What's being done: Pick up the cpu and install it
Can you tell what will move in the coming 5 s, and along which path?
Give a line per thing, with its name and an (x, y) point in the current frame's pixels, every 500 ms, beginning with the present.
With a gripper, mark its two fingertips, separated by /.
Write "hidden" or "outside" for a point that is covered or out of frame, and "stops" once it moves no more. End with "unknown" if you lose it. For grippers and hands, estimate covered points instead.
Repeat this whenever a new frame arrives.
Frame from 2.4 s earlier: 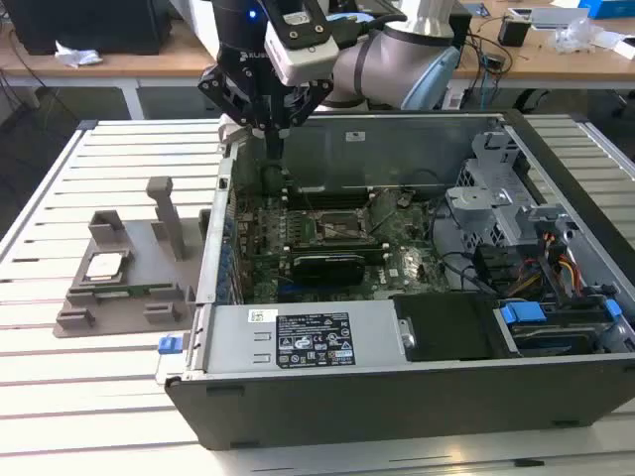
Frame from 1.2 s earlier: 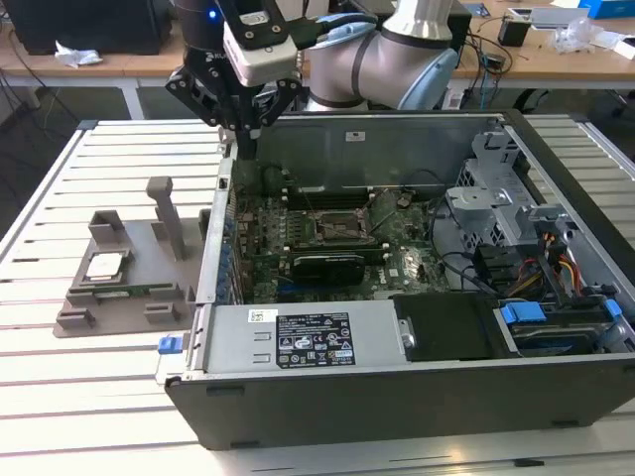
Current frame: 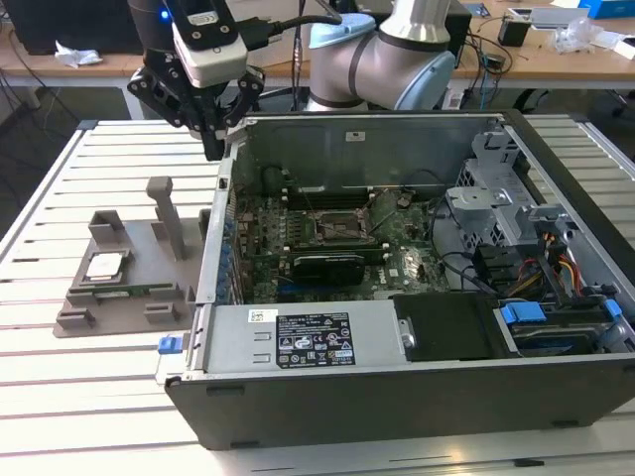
gripper: (218, 157)/(217, 157) (209, 157)/(208, 157) (195, 157)/(195, 157) (182, 158)/(182, 158) (170, 158)/(170, 158) (159, 158)/(158, 158) (142, 159)/(142, 159) (118, 159)/(117, 159) (91, 160)/(91, 160) (71, 160)/(70, 160) (53, 161)/(53, 161)

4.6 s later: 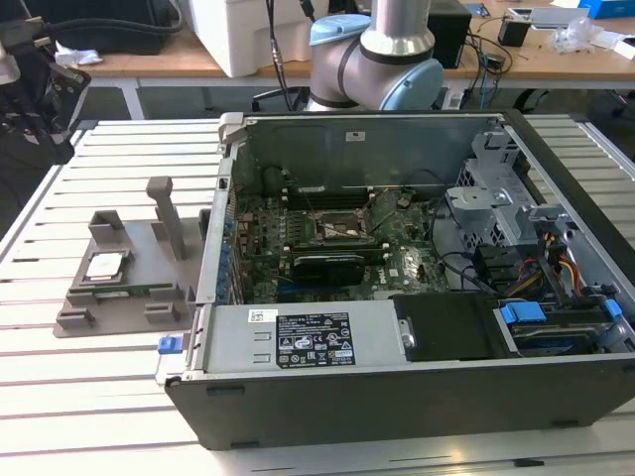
gripper: (68, 160)/(67, 160) (49, 161)/(49, 161) (35, 161)/(35, 161) (28, 161)/(27, 161) (28, 161)/(27, 161) (28, 161)/(27, 161) (28, 161)/(27, 161) (36, 161)/(19, 161) (51, 158)/outside (49, 162)/outside (50, 162)/outside

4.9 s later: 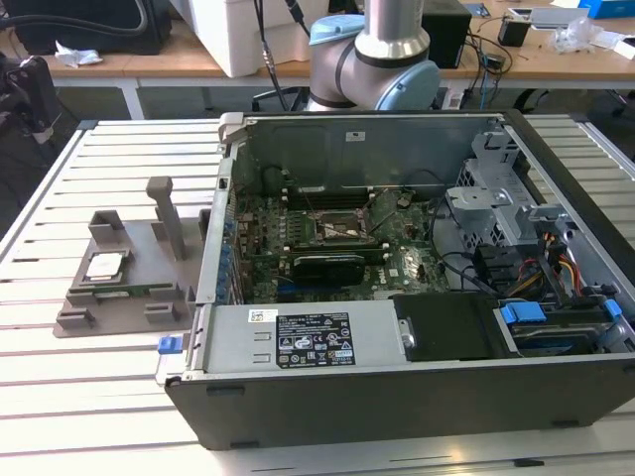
gripper: (50, 162)/outside (50, 163)/outside (52, 166)/outside (55, 171)/(2, 173) (60, 178)/(8, 180) (69, 179)/(18, 181) (76, 180)/(26, 182) (85, 185)/(36, 188) (90, 190)/(41, 195) (95, 197)/(47, 201) (100, 205)/(53, 210)

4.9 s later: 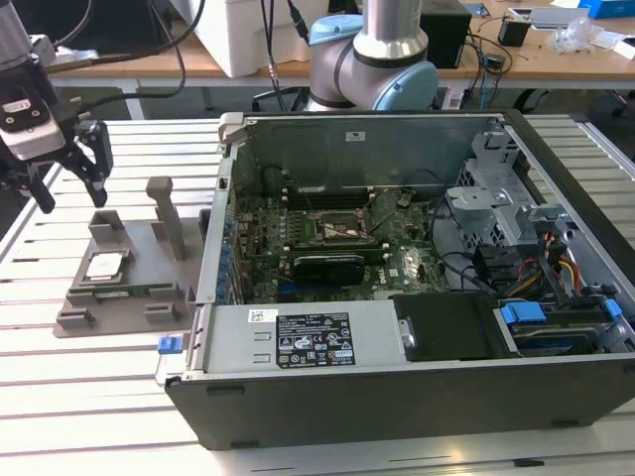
gripper: (100, 204)/(52, 209) (103, 210)/(56, 215) (106, 218)/(61, 222) (110, 224)/(65, 229) (113, 231)/(68, 236) (113, 235)/(69, 239) (116, 241)/(73, 245) (120, 250)/(78, 254) (124, 258)/(83, 263) stops

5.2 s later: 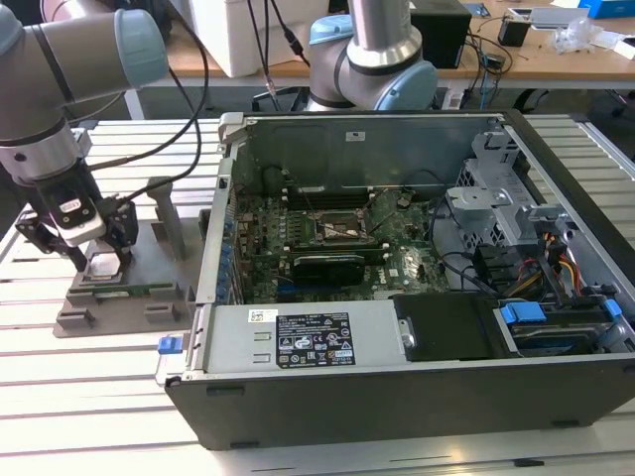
silver square CPU: (104, 266) (104, 266) (104, 266) (104, 266) (104, 265) (102, 261) (100, 258) (87, 238) (78, 221) (67, 201) (54, 179)
gripper: (124, 263)/(83, 267) (124, 263)/(84, 267) (123, 265)/(83, 269) (124, 266)/(84, 269) (120, 267)/(88, 270) (120, 267)/(88, 270) (118, 262)/(85, 264) (109, 244)/(74, 247) (99, 223)/(62, 226) (91, 207)/(53, 210) (79, 183)/(39, 186)

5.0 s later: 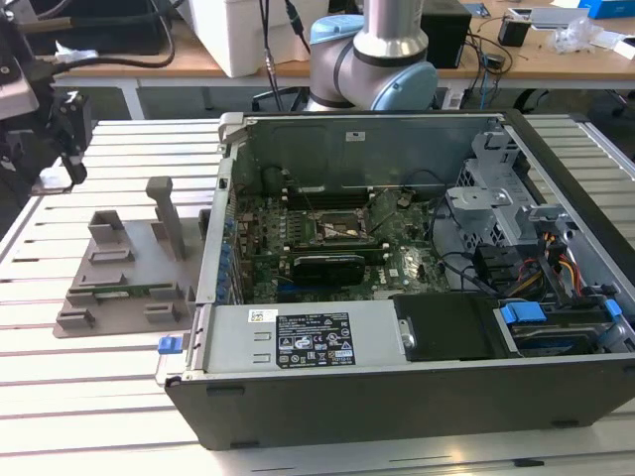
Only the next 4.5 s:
silver square CPU: (54, 179) (60, 173) (66, 167) (73, 161) (79, 155) (112, 153) (143, 151) (181, 150) (211, 150) (240, 150)
gripper: (79, 183)/(39, 186) (70, 165)/(29, 168) (65, 156)/(23, 159) (76, 156)/(34, 159) (105, 155)/(63, 158) (133, 155)/(92, 157) (160, 154)/(119, 157) (197, 153)/(157, 156) (230, 152)/(191, 154) (260, 152)/(221, 154)

